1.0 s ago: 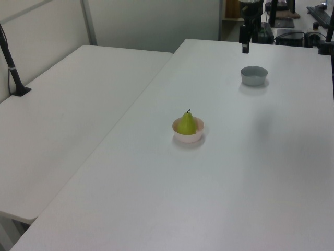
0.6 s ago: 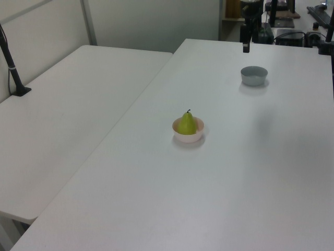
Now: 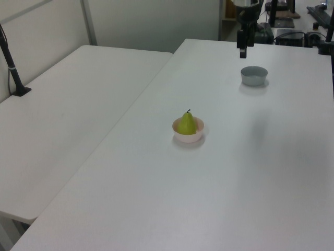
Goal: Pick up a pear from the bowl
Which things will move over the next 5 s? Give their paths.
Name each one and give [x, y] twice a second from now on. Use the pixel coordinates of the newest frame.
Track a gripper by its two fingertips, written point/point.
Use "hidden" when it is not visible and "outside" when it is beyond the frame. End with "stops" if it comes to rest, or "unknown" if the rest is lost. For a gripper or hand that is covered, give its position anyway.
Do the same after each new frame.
green pear: [187, 125] [187, 125] [187, 125] [187, 125] [187, 125] [184, 104] [193, 84] [218, 69] [233, 77] [239, 93] [243, 99]
gripper: [251, 47]/[244, 57] [221, 72]/[215, 84] [200, 97]/[192, 109] [192, 113]/[184, 126] [191, 120]/[185, 131] [186, 110]/[180, 120] [198, 76]/[191, 84] [223, 64]/[219, 71] [237, 67]/[235, 74] [242, 88]/[240, 97] [244, 92]/[242, 101]

